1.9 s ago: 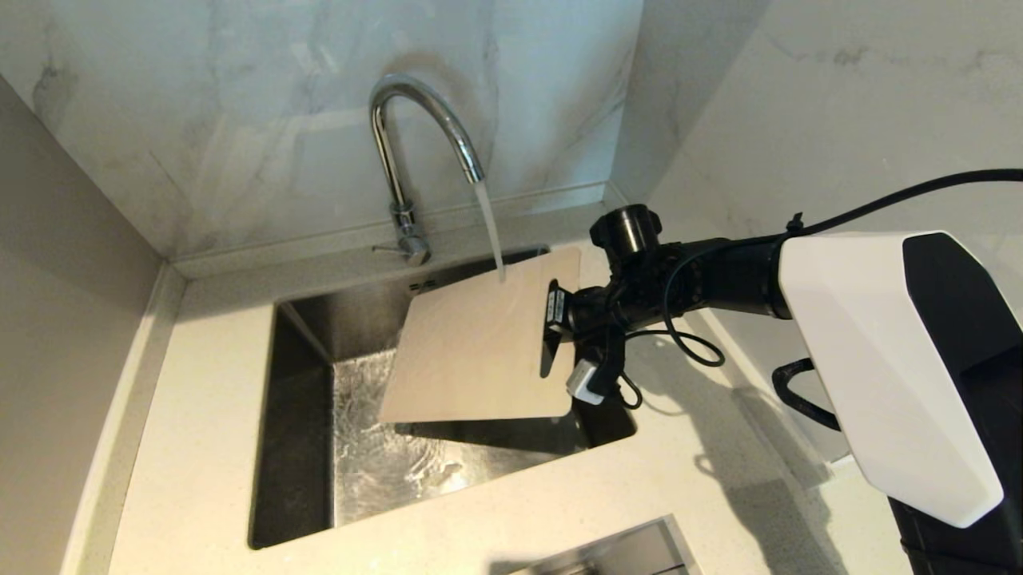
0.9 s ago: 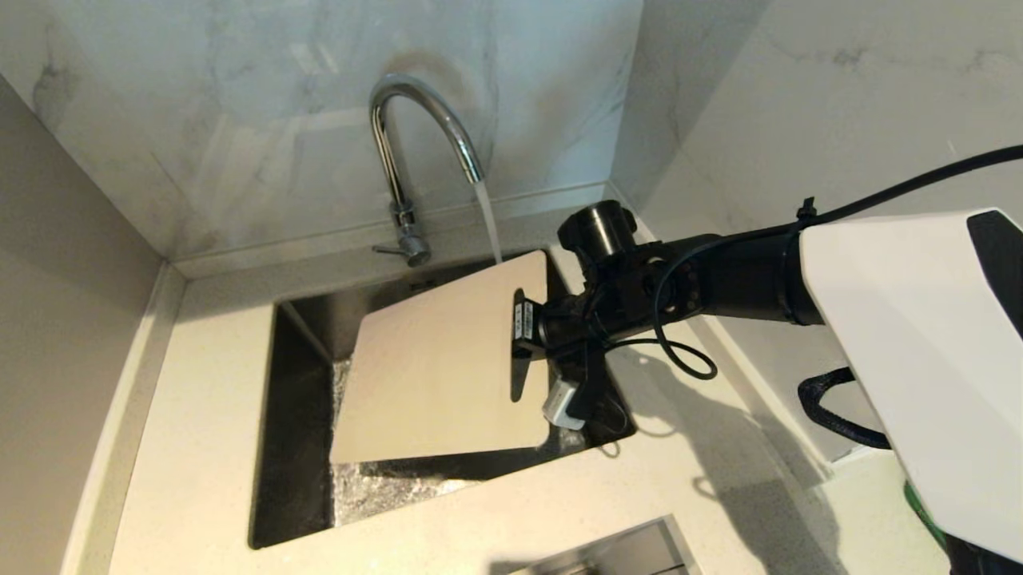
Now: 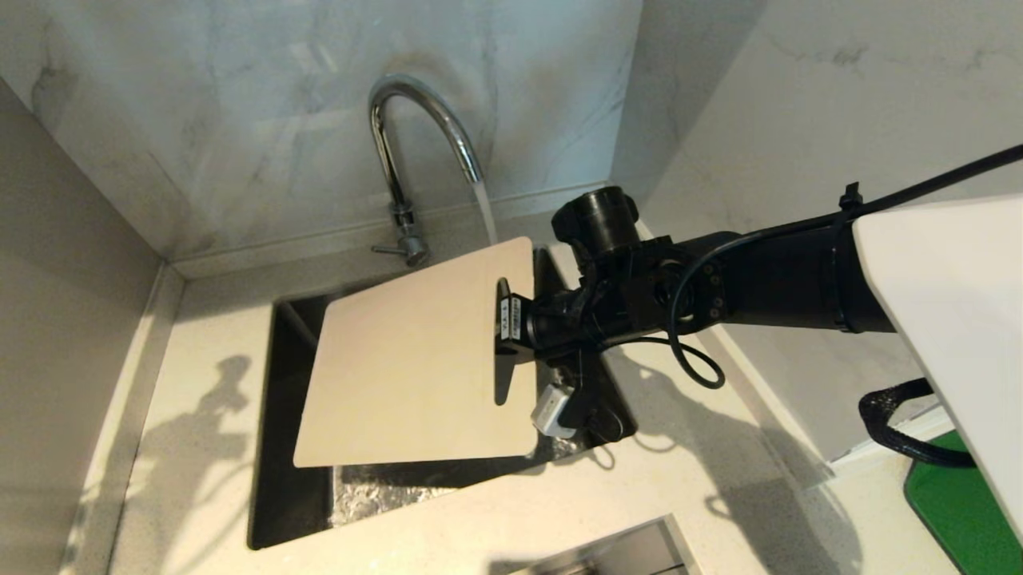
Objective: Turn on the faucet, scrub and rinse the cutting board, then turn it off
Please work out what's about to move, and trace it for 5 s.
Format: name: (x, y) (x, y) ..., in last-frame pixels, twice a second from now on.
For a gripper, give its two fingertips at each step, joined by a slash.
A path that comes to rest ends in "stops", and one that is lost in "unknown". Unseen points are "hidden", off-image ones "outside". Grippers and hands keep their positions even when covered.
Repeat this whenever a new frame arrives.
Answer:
yellow and green sponge: hidden (122, 145) (368, 267) (390, 291) (412, 316) (420, 336) (384, 353) (345, 371) (308, 382) (336, 381) (409, 382)
robot's left gripper: outside (121, 129)/(122, 129) (364, 250)/(365, 249) (398, 299)/(399, 299) (418, 316)/(419, 315) (414, 324)/(415, 324) (376, 342)/(377, 342) (336, 361)/(337, 361) (291, 373)/(291, 373) (343, 367)/(344, 366) (421, 368)/(422, 368)

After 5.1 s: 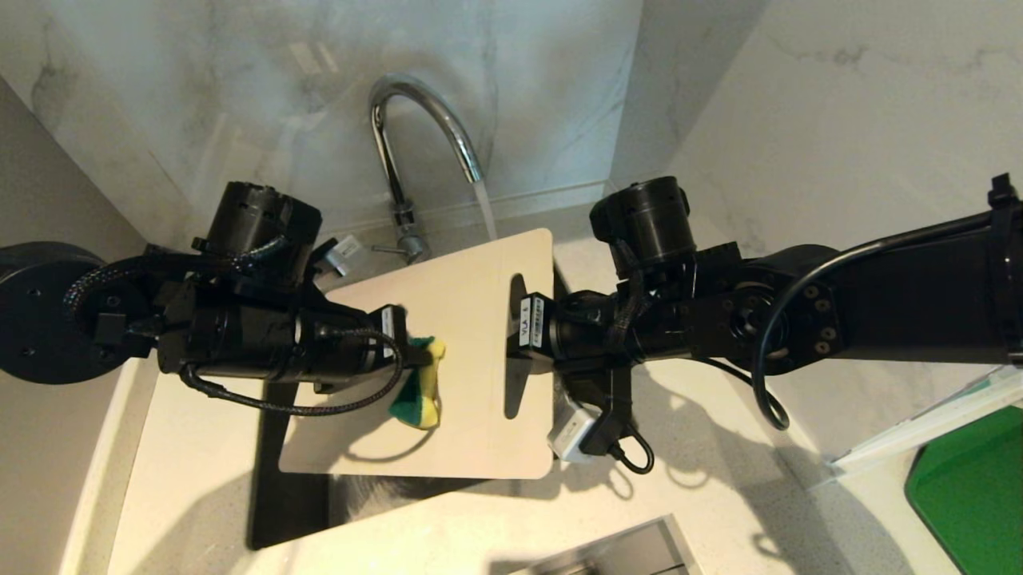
beige cutting board: (428, 366) (438, 366) (436, 363) (435, 365) (434, 368) (435, 371) (437, 374) (440, 376) (446, 377) (457, 373) (461, 357)
yellow and green sponge: (419, 382) (392, 410) (310, 426) (343, 391) (375, 355) (397, 339) (410, 337) (374, 348) (321, 350) (297, 322) (311, 287)
robot's left gripper: (422, 368)/(423, 367) (393, 396)/(394, 396) (311, 414)/(312, 414) (273, 421)/(274, 421) (352, 368)/(353, 367) (432, 279)/(433, 278) (429, 317)/(430, 316) (371, 337)/(372, 337) (301, 351)/(302, 351) (302, 298)/(302, 298) (312, 271)/(313, 271)
robot's right gripper: (506, 351)/(500, 349) (510, 350)/(504, 347) (511, 349)/(505, 346) (511, 349)/(506, 346) (511, 350)/(505, 348) (513, 357)/(507, 355) (514, 359)/(508, 356) (514, 358)/(508, 356) (516, 364)/(510, 362) (530, 362)/(524, 360) (526, 344)/(520, 342)

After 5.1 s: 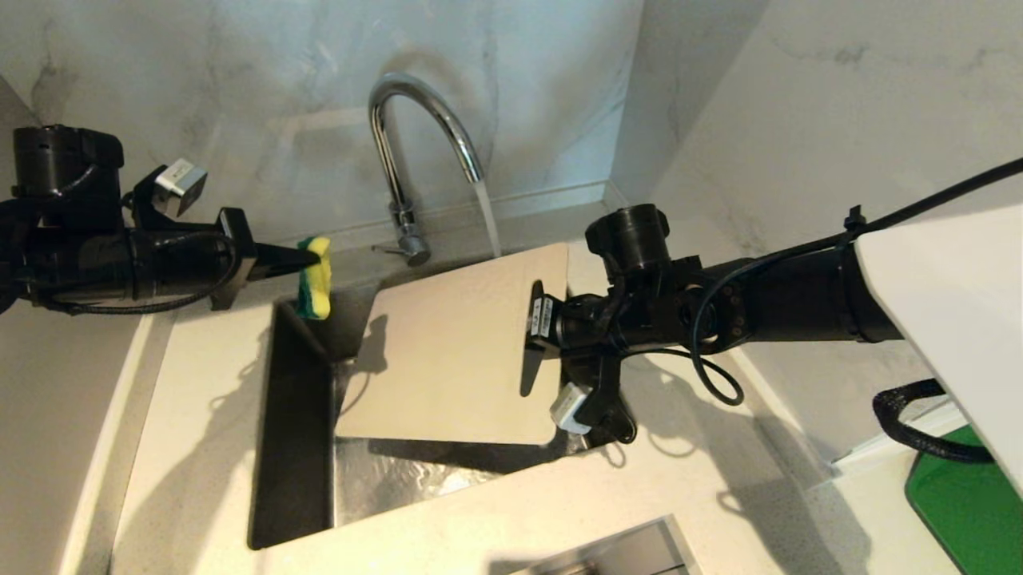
beige cutting board: (462, 353) (469, 344) (471, 341) (468, 339) (467, 340) (456, 356) (443, 366) (434, 371) (432, 374) (443, 373) (442, 371)
yellow and green sponge: (315, 278) (321, 283) (326, 288) (329, 291) (329, 294) (355, 313) (372, 309) (406, 313) (434, 333) (408, 364) (393, 369)
robot's left gripper: (311, 269)/(312, 268) (317, 271)/(318, 270) (324, 278)/(325, 277) (327, 282)/(328, 281) (328, 283)/(329, 282) (350, 299)/(351, 298) (365, 309)/(366, 308) (413, 287)/(414, 286) (438, 321)/(438, 321) (393, 360)/(393, 360) (337, 398)/(338, 397)
robot's right gripper: (528, 343)/(523, 341) (530, 334)/(525, 332) (533, 322)/(528, 320) (536, 314)/(531, 312) (535, 312)/(530, 310) (525, 334)/(521, 332) (513, 336)/(508, 334) (496, 343)/(491, 341) stops

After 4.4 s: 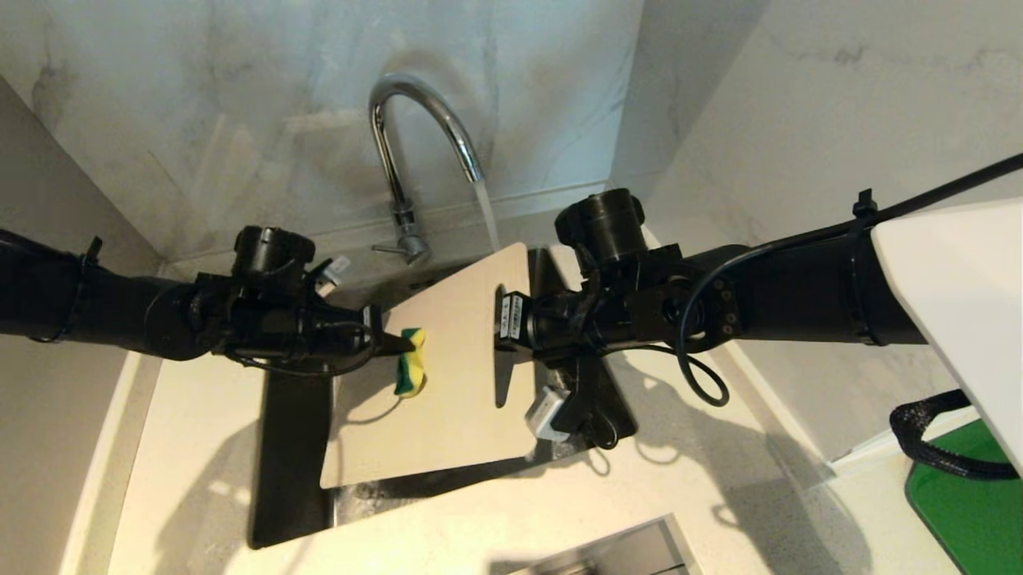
yellow and green sponge: (411, 363) (396, 368) (382, 374) (416, 325) (444, 304) (412, 338) (356, 361) (340, 362) (378, 366) (425, 390) (420, 399)
robot's left gripper: (405, 354)/(405, 354) (347, 392)/(348, 392) (337, 395)/(338, 394) (415, 311)/(416, 310) (460, 297)/(461, 297) (408, 337)/(409, 337) (349, 354)/(350, 353) (325, 354)/(325, 354) (396, 350)/(396, 349) (428, 376)/(429, 376) (417, 387)/(417, 387)

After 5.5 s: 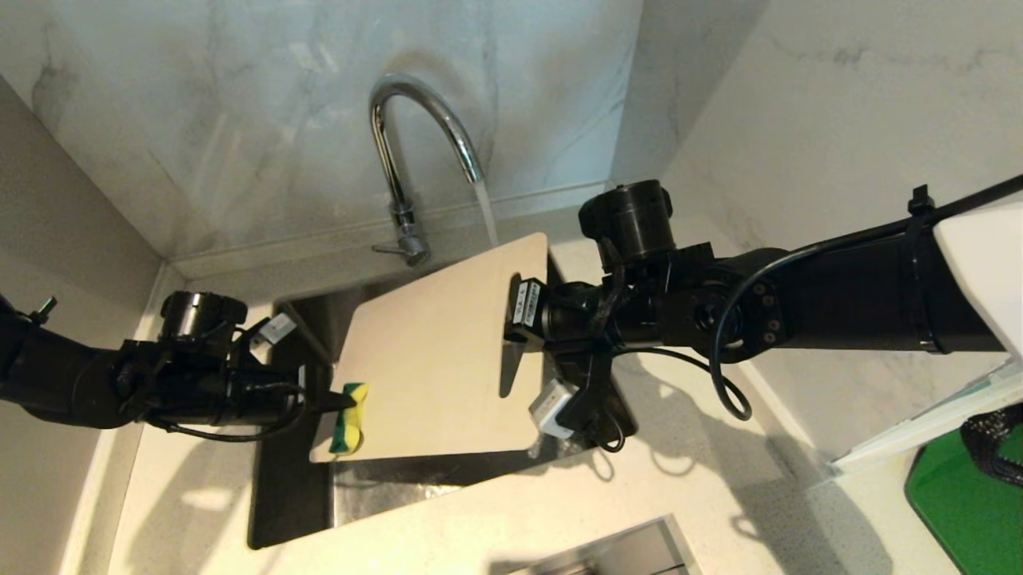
beige cutting board: (441, 359) (445, 359) (449, 362) (452, 366) (457, 370) (470, 376) (479, 376) (482, 368) (476, 354) (470, 340) (466, 339)
yellow and green sponge: (348, 417) (315, 436) (339, 396) (378, 342) (394, 292) (309, 277) (313, 285) (326, 294) stops
robot's left gripper: (347, 410)/(347, 409) (309, 430)/(310, 430) (348, 408)/(348, 408) (437, 339)/(438, 339) (393, 272)/(394, 271) (301, 269)/(302, 268) (310, 272)/(311, 271) (324, 284)/(325, 283) stops
robot's right gripper: (506, 334)/(501, 331) (509, 335)/(504, 332) (511, 334)/(507, 332) (513, 329)/(508, 326) (531, 351)/(526, 348) (539, 362)/(534, 359) (553, 360)/(548, 358) (543, 347)/(539, 344) (536, 329)/(532, 327) (533, 312)/(529, 310) (531, 309)/(528, 307)

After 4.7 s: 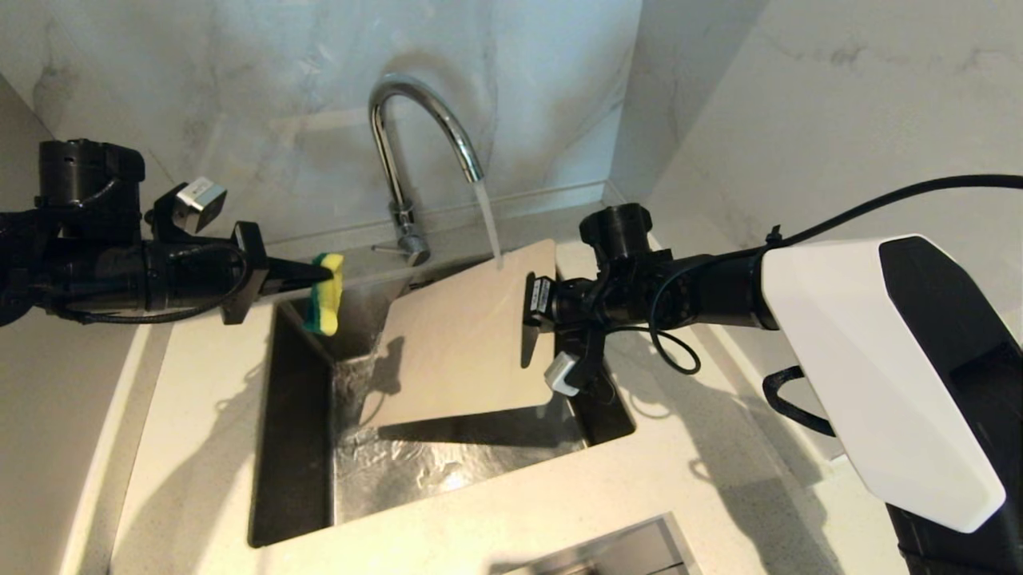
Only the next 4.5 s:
beige cutting board: (468, 339) (465, 340) (484, 358) (488, 348) (491, 339) (486, 328) (471, 320) (469, 315) (474, 322) (481, 318)
yellow and green sponge: (324, 294) (324, 294) (323, 294) (327, 297) (331, 301) (349, 305) (385, 306) (439, 296) (454, 329) (440, 351)
robot's left gripper: (323, 283)/(324, 282) (323, 283)/(324, 282) (323, 284)/(324, 283) (327, 288)/(328, 287) (330, 290)/(330, 290) (340, 297)/(341, 297) (377, 308)/(377, 308) (439, 283)/(440, 283) (452, 316)/(452, 315) (431, 343)/(432, 342)
robot's right gripper: (533, 312)/(529, 310) (530, 301)/(526, 299) (529, 306)/(527, 304) (532, 302)/(530, 301) (537, 284)/(535, 283) (539, 261)/(537, 259) (523, 253)/(521, 251) (522, 248)/(519, 246) stops

